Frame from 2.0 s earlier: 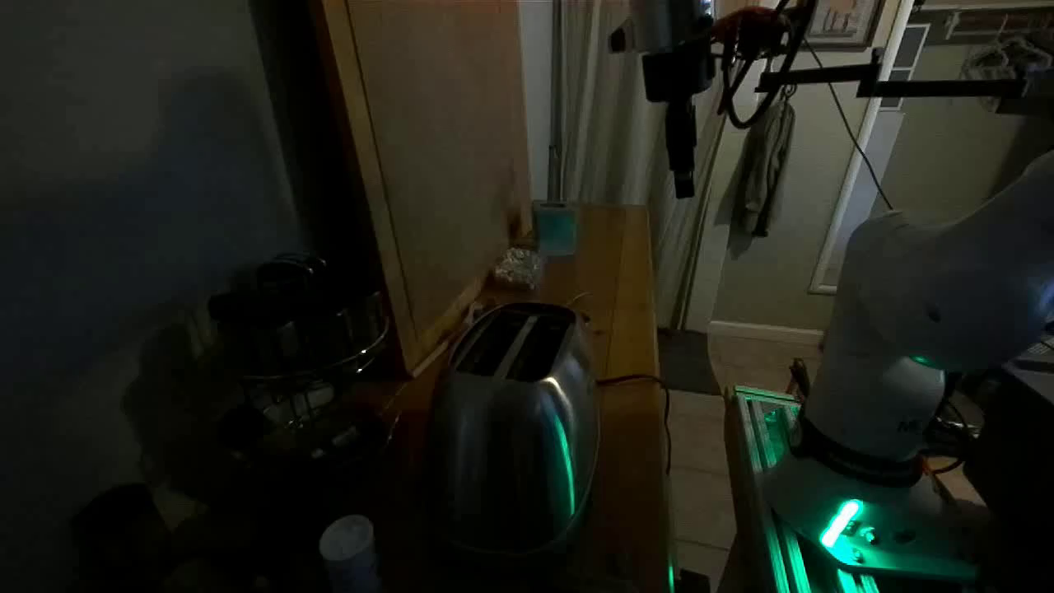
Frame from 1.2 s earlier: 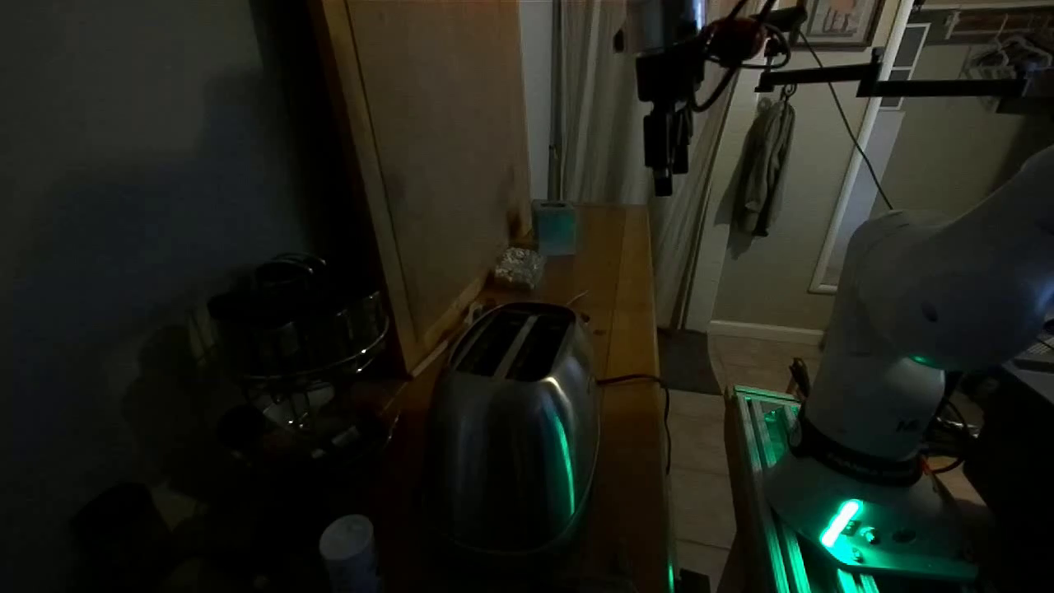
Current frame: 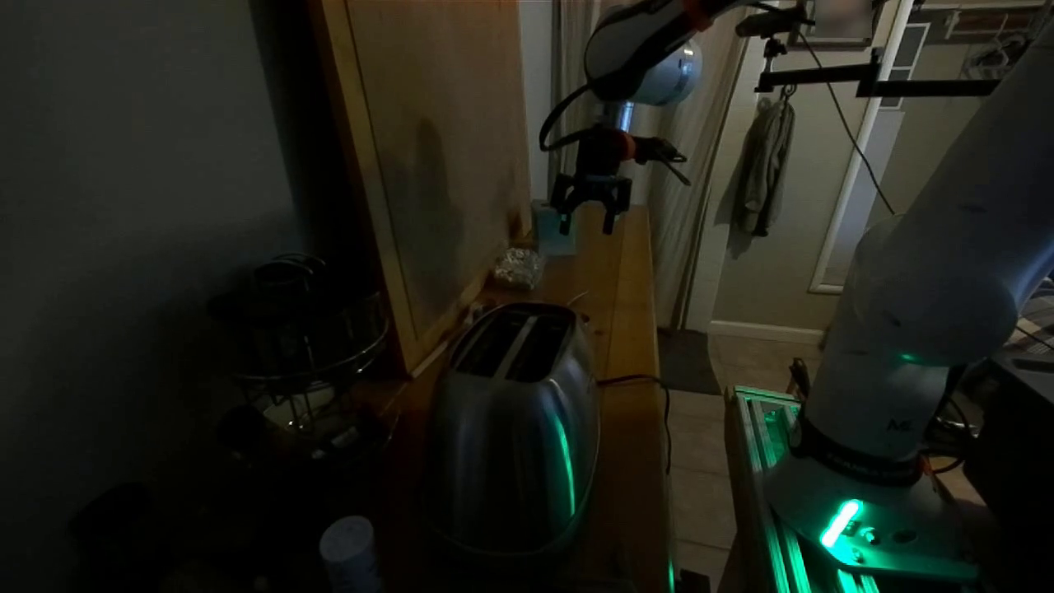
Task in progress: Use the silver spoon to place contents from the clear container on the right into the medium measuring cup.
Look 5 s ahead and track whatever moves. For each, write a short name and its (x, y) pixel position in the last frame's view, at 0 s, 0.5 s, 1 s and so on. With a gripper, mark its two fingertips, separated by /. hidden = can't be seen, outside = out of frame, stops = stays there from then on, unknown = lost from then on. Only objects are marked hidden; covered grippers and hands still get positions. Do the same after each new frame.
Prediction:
gripper: (606, 233)/(566, 234) (601, 244)/(560, 241) (582, 264)/(542, 258) (580, 264)/(541, 257) (581, 265)/(542, 258) (596, 274)/(557, 272) (599, 285)/(560, 281) (588, 296)/(563, 292) (582, 298)/(560, 294) (587, 297)/(559, 291) (583, 296)/(569, 293)

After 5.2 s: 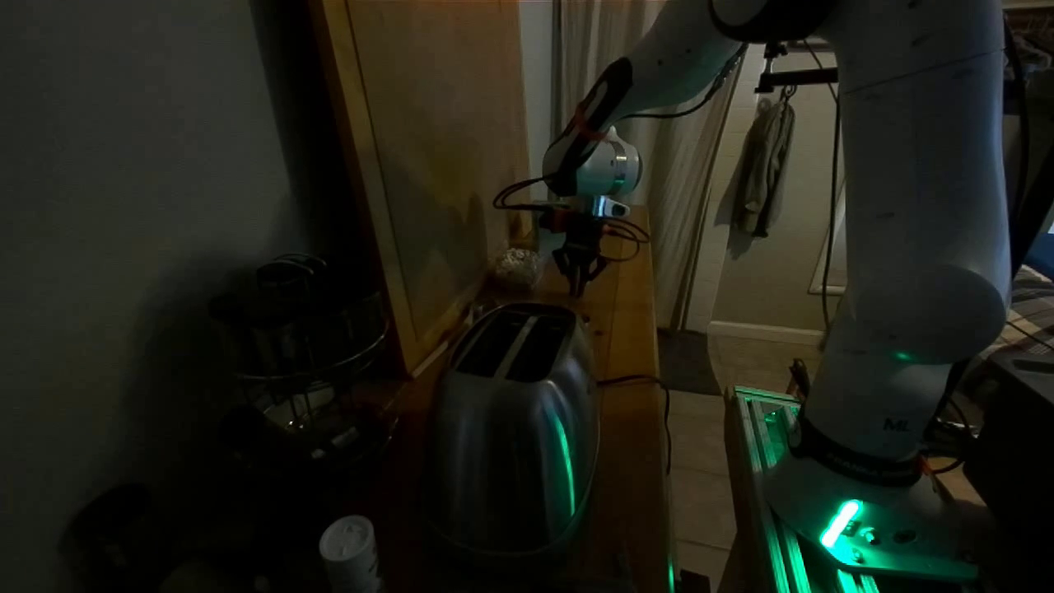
silver spoon: (571, 301) (570, 300) (570, 300) (570, 300) (573, 290) (566, 257) (549, 232) (536, 228) (533, 232) (529, 236) (526, 246)
gripper: (580, 294)/(574, 293) (582, 294)/(569, 291) (589, 299)/(565, 295) (579, 297)/(573, 297) (580, 290)/(577, 289) (583, 251)/(580, 250) (553, 217)/(550, 216) (549, 212)/(546, 211) (554, 212)/(551, 211) (548, 211)/(545, 210) (545, 217)/(542, 216)

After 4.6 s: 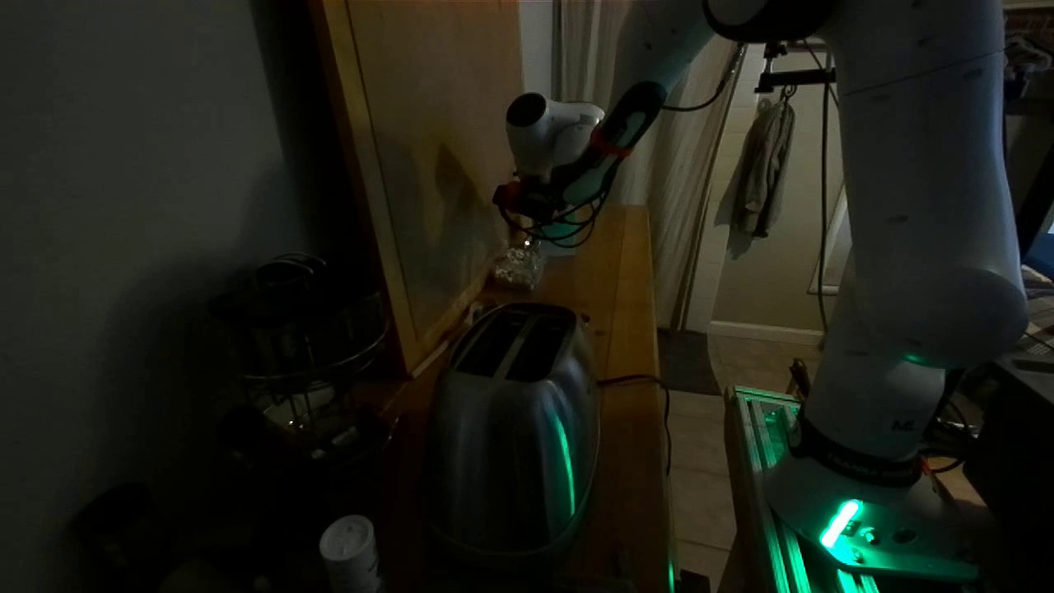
silver spoon: (529, 237) (526, 248) (523, 256) (521, 262) (523, 263) (526, 260) (528, 258) (531, 255) (533, 248) stops
gripper: (547, 212)/(544, 211) (544, 218)/(541, 217) (540, 225)/(537, 224) (538, 231)/(535, 230) (544, 233)/(541, 232) stops

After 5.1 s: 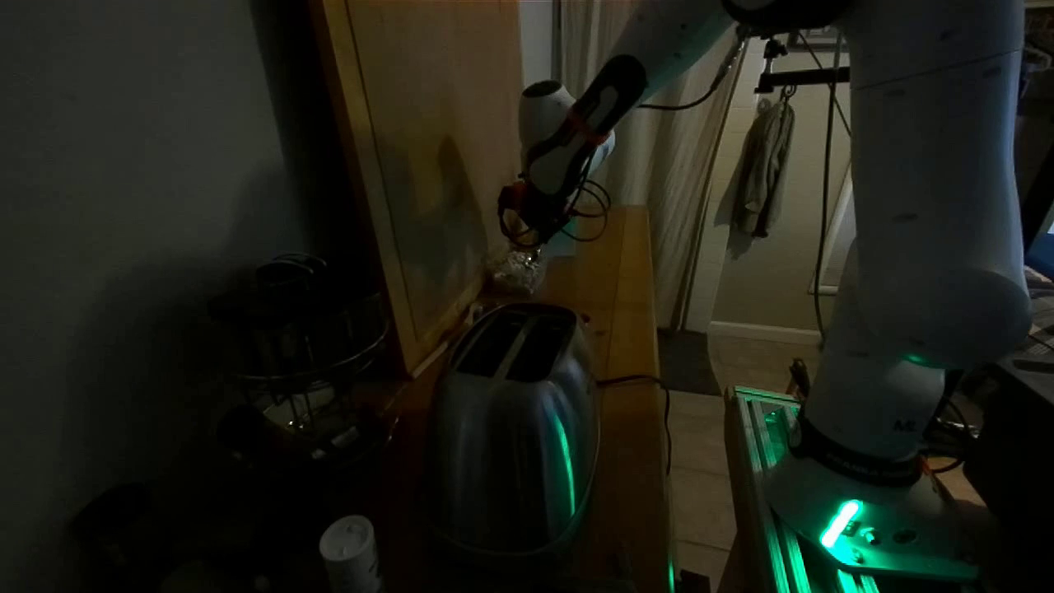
silver spoon: (535, 247) (534, 251) (537, 262) (534, 273) (532, 279) (529, 282) stops
gripper: (545, 239)/(542, 238) (541, 237)/(537, 236) (540, 252)/(537, 251) (536, 262)/(533, 261) (533, 268)/(529, 268) (528, 273)/(524, 273) (520, 271)/(517, 270) stops

